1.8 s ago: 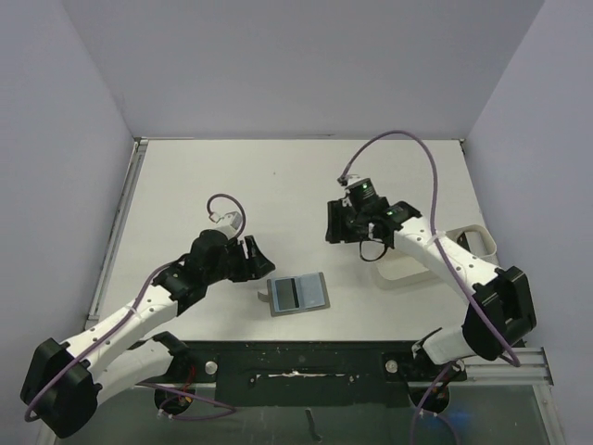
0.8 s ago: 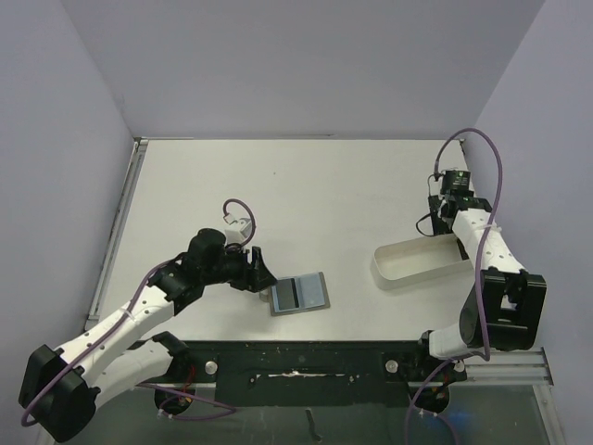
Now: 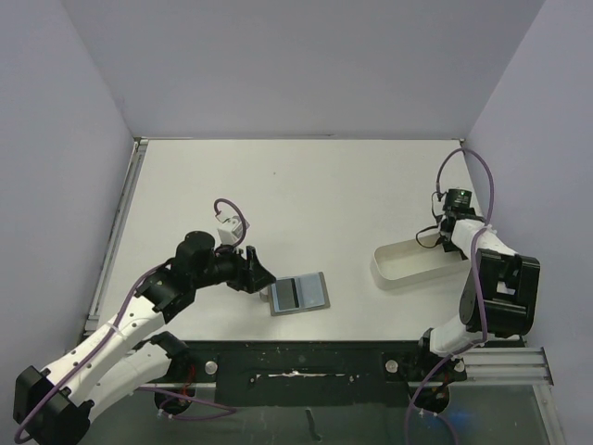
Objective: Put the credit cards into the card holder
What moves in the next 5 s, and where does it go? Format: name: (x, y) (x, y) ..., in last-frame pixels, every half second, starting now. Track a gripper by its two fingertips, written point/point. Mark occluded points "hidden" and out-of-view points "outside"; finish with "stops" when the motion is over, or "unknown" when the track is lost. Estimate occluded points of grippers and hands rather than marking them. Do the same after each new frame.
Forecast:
robot's left gripper: (263, 273)/(275, 278) (262, 273)/(274, 278) (262, 273)/(274, 278) (262, 273)/(274, 278) (261, 272)/(274, 278) (261, 272)/(274, 278) (261, 272)/(274, 278) (262, 272)/(275, 276) (278, 250)/(286, 249) (279, 244)/(284, 241) (278, 241)/(281, 240)
robot's right gripper: (460, 249)/(474, 246) (469, 249)/(477, 247) (472, 249)/(475, 248) (474, 248)/(476, 247) (476, 247)/(476, 247) (473, 240)/(473, 240) (471, 232)/(471, 232) (420, 214)/(420, 214) (329, 235)/(329, 235) (297, 243)/(297, 243) (293, 248)/(293, 248)

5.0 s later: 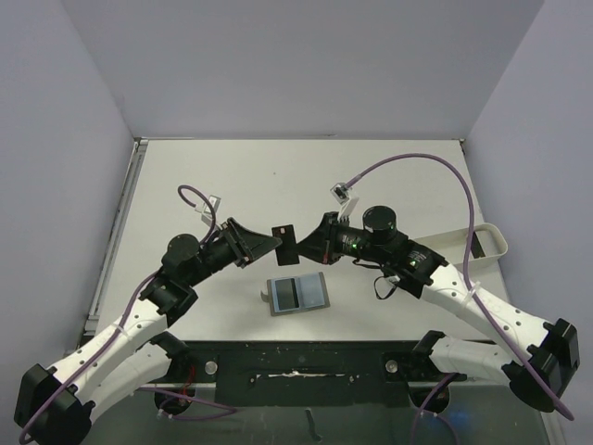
black credit card with chip: (285, 245) (286, 247) (284, 259) (284, 283) (293, 290) (285, 292) stops
robot's left gripper: (278, 241)/(280, 240) (278, 241)/(278, 241) (278, 253)/(278, 253) (278, 277)/(278, 277) (287, 284)/(287, 284) (280, 286)/(280, 286) stops
robot's right gripper: (293, 248)/(293, 248) (295, 253)/(300, 252) (313, 260)/(322, 259) (318, 281)/(327, 281) (316, 292)/(321, 292) (316, 295)/(319, 295) stops

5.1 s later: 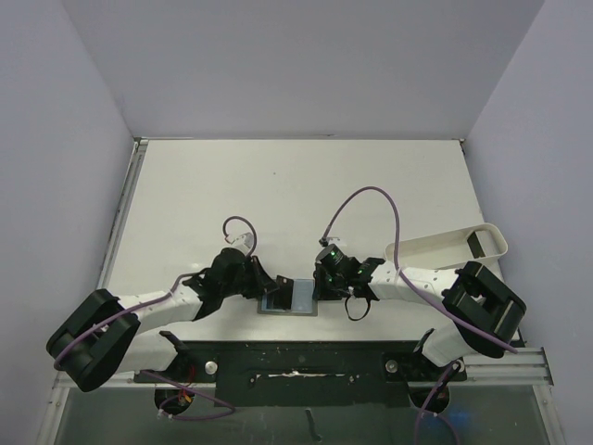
black credit card with chip: (284, 293) (285, 294) (285, 295) (285, 295) (286, 295) (286, 295) (286, 296) (288, 296) (297, 297) stops
robot's left gripper: (278, 286)/(278, 286) (280, 288)/(280, 288) (280, 289)/(280, 289) (280, 291)/(280, 291) (284, 289)/(284, 289) (284, 290)/(286, 290) (279, 291)/(286, 289) (285, 291)/(291, 289) (294, 294)/(300, 292) (296, 290)/(303, 288) (273, 284)/(284, 281)

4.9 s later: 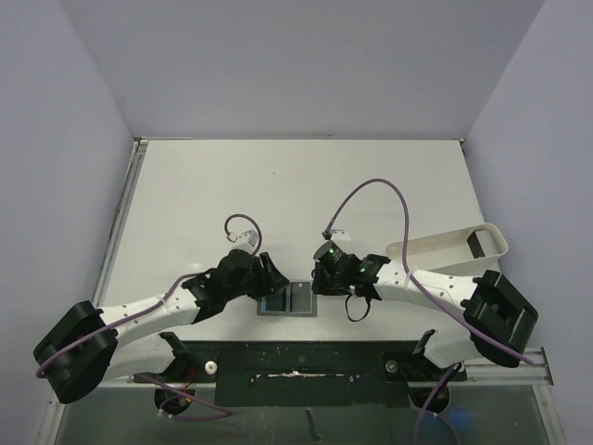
robot's left gripper: (278, 284)/(288, 282) (267, 286)/(277, 283) (265, 289)/(275, 285) (266, 289)/(276, 286) (271, 290)/(279, 287) (271, 291)/(279, 288) (262, 289)/(270, 286) (263, 290)/(270, 287) (266, 289)/(273, 286) (273, 288)/(278, 285) (281, 289)/(286, 287)
robot's right gripper: (315, 288)/(319, 288) (307, 289)/(312, 289) (308, 291)/(311, 291) (310, 294)/(313, 294) (310, 295)/(313, 295) (309, 295)/(313, 295) (291, 280)/(294, 280) (290, 292)/(291, 292) (290, 292)/(290, 292) (289, 292)/(290, 292) (298, 274)/(303, 273)

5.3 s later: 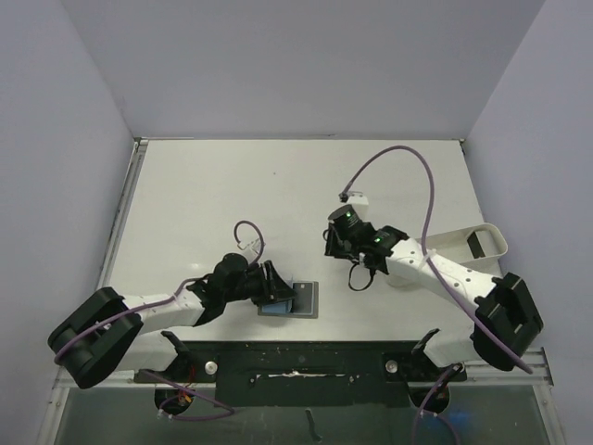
white oblong tray: (445, 254) (445, 254) (445, 254) (439, 254) (437, 253) (436, 253) (436, 253) (436, 253) (433, 246) stops
robot's left gripper: (291, 297)/(297, 295) (303, 294)/(309, 293) (296, 292)/(304, 292) (274, 277)/(284, 276) (269, 269)/(281, 270) (259, 269)/(272, 272) stops
robot's right gripper: (329, 247)/(337, 247) (383, 237)/(400, 240) (377, 252)/(391, 254) (366, 250)/(376, 251) (368, 238)/(385, 239) (431, 232)/(452, 233) (447, 244)/(472, 246) (440, 251)/(471, 252) (450, 255)/(479, 254) (467, 253)/(486, 254) (476, 250)/(481, 250)

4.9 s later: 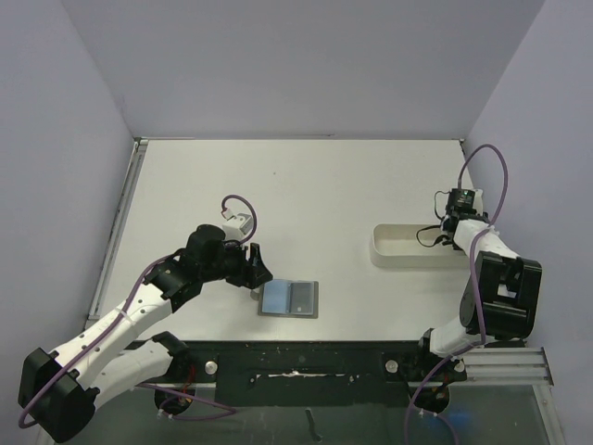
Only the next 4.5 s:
black credit card: hidden hidden hidden hidden hidden hidden (354, 217) (317, 251) (302, 270) (299, 285)
robot's left gripper: (258, 271)/(271, 276) (258, 271)/(271, 276) (258, 271)/(271, 276) (258, 271)/(271, 276) (257, 270)/(270, 274) (256, 272)/(267, 274) (252, 286)/(264, 285) (253, 290)/(262, 289) (258, 293)/(258, 293) (255, 297)/(255, 297)
robot's right gripper: (475, 251)/(483, 251) (473, 250)/(473, 250) (477, 246)/(477, 246) (473, 242)/(473, 242) (470, 226)/(470, 226) (428, 210)/(428, 210) (357, 222)/(357, 222) (323, 256)/(323, 256) (310, 279)/(310, 279) (306, 291)/(306, 291)

